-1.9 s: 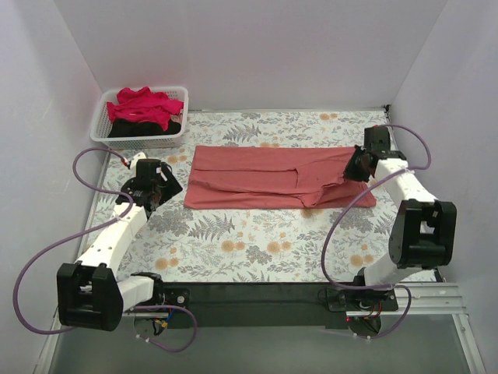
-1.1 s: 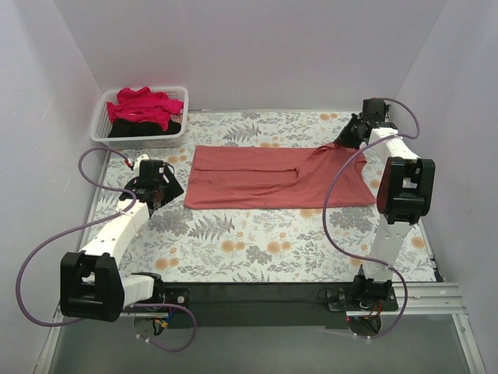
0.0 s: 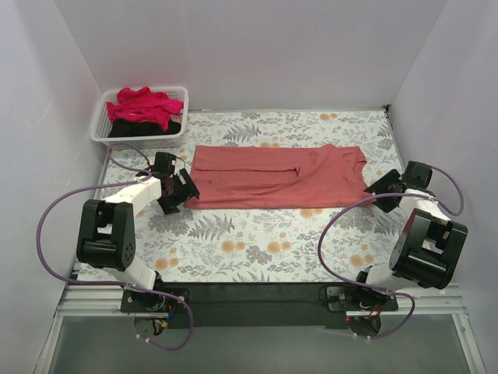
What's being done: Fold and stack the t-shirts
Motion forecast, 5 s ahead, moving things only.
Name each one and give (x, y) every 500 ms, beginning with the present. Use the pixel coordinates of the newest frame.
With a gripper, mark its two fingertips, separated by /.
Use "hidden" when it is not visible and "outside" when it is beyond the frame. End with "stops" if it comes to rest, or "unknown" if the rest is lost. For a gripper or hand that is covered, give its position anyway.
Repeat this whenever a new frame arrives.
salmon red t-shirt: (279, 178) (279, 178) (281, 179) (282, 192) stops
robot's left gripper: (187, 211)/(195, 192) (190, 210)/(198, 192) (192, 203)/(192, 203) (186, 230)/(190, 213) (191, 199)/(201, 185) (202, 201)/(209, 196) (206, 199)/(206, 199) (200, 195)/(200, 195) (197, 200)/(207, 193) (202, 203)/(206, 200) (202, 201)/(202, 201)
robot's right gripper: (367, 189)/(375, 201) (369, 198)/(373, 206) (375, 205)/(375, 205) (383, 204)/(388, 215) (380, 181)/(393, 193) (335, 172)/(350, 175) (307, 169)/(321, 167) (276, 186)/(281, 181) (274, 197)/(279, 191) stops

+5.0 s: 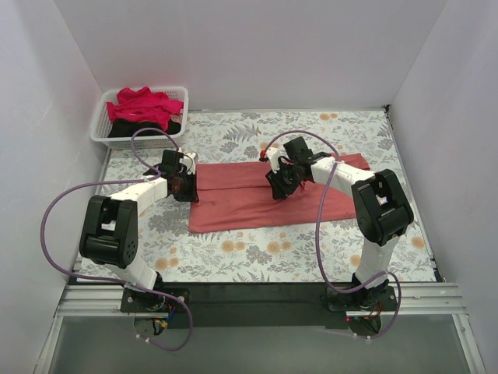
robot's left gripper: (202, 201)/(202, 201) (200, 200)/(200, 200) (199, 199)/(199, 199) (198, 199)/(198, 199) (198, 200)/(198, 200) (196, 202)/(196, 202) (195, 203)/(195, 203) (187, 203)/(199, 191) (210, 217)/(212, 215) (205, 227)/(210, 220) (194, 207)/(207, 189)
robot's right gripper: (273, 197)/(277, 192) (274, 197)/(275, 196) (273, 194)/(274, 192) (273, 200)/(276, 196) (274, 195)/(274, 195) (275, 191)/(275, 191) (279, 187)/(287, 180) (315, 202)/(327, 199) (347, 203)/(357, 208) (364, 201)/(372, 209) (309, 159)/(318, 159)

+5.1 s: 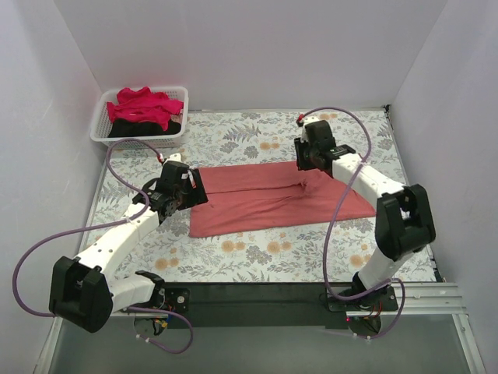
salmon red t-shirt: (283, 195) (283, 195) (283, 195) (283, 195) (283, 195) (283, 195) (283, 195) (283, 193) (279, 190) (271, 187) (274, 191)
robot's left gripper: (192, 206)/(204, 190) (189, 210)/(201, 196) (188, 210)/(201, 196) (189, 211)/(201, 196) (189, 212)/(201, 197) (189, 212)/(201, 197) (190, 214)/(203, 198) (209, 184)/(220, 173) (212, 188)/(221, 180) (237, 232)/(246, 220) (257, 248)/(272, 230)
robot's right gripper: (298, 162)/(305, 161) (305, 179)/(311, 178) (307, 180)/(308, 180) (310, 177)/(310, 177) (309, 169)/(309, 169) (307, 165)/(307, 165) (299, 165)/(308, 167) (332, 193)/(342, 199) (329, 181)/(339, 187) (305, 138)/(312, 142) (286, 135)/(292, 138)

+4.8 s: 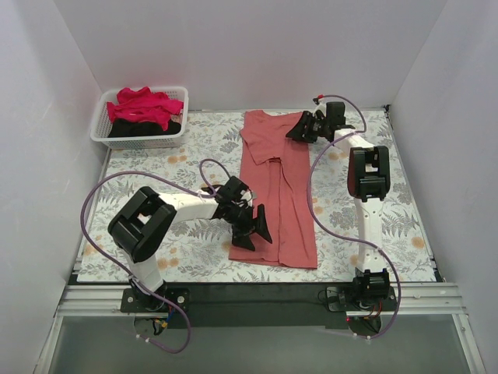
salmon red t-shirt: (275, 191) (273, 192) (273, 192) (273, 192) (273, 192) (273, 194) (273, 176) (272, 167) (271, 163) stops
robot's left gripper: (259, 250)/(272, 234) (245, 225)/(263, 204) (221, 247)/(236, 231) (227, 255)/(240, 242) (230, 257)/(240, 249) (240, 259)/(240, 259) (244, 210)/(244, 210) (241, 175)/(241, 175) (241, 165)/(241, 165) (240, 167)/(240, 167) (235, 166)/(244, 155)
robot's right gripper: (287, 134)/(294, 137) (298, 149)/(307, 152) (313, 218)/(326, 219) (307, 256)/(317, 256) (309, 259)/(312, 259) (311, 260)/(311, 260) (306, 211)/(306, 211) (306, 178)/(306, 178) (307, 167)/(307, 167) (304, 167)/(304, 167) (299, 158)/(308, 157)

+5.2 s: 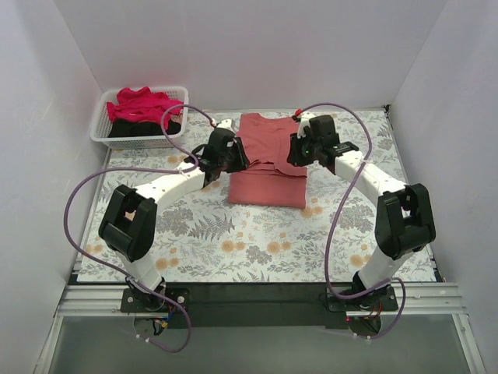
salmon red t-shirt: (269, 161) (269, 161) (265, 179) (262, 187) stops
robot's left gripper: (248, 164)/(250, 160) (254, 195)/(254, 195) (252, 212)/(252, 211) (247, 213)/(249, 209) (235, 231)/(235, 231) (228, 222)/(229, 219) (229, 186)/(229, 185) (221, 185)/(222, 177) (231, 232)/(233, 226) (225, 235)/(228, 225) (214, 236)/(225, 217)
robot's right gripper: (288, 159)/(292, 158) (275, 177)/(276, 177) (278, 143)/(282, 142) (280, 174)/(286, 172) (291, 227)/(293, 227) (295, 210)/(297, 211) (289, 181)/(291, 183) (297, 181)/(299, 182) (283, 227)/(285, 228) (291, 227)/(294, 229) (307, 211)/(322, 210)

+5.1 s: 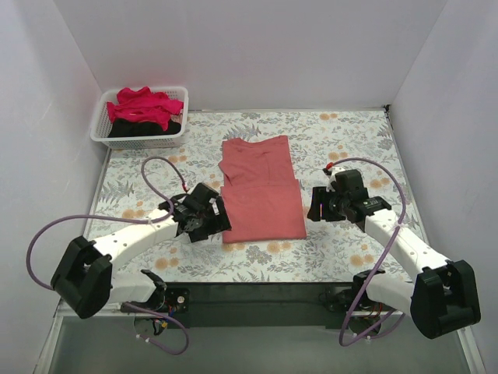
salmon red t-shirt: (260, 190) (260, 190) (260, 190) (260, 190) (259, 192) (256, 195) (262, 223) (261, 215) (258, 206) (256, 203) (258, 201)
robot's left gripper: (214, 239)/(227, 220) (223, 239)/(231, 231) (228, 239)/(234, 234) (234, 237)/(234, 237) (233, 239)/(233, 239) (232, 245)/(232, 245) (235, 279)/(235, 279) (230, 235)/(230, 235) (226, 214)/(226, 214) (219, 195)/(219, 195) (223, 195)/(223, 195)
robot's right gripper: (308, 214)/(323, 213) (306, 225)/(322, 223) (303, 230)/(320, 227) (296, 230)/(311, 227) (295, 234)/(307, 231) (297, 234)/(298, 234) (312, 266)/(312, 266) (300, 217)/(300, 217) (291, 191)/(291, 191) (283, 175)/(283, 175) (284, 179)/(284, 179)

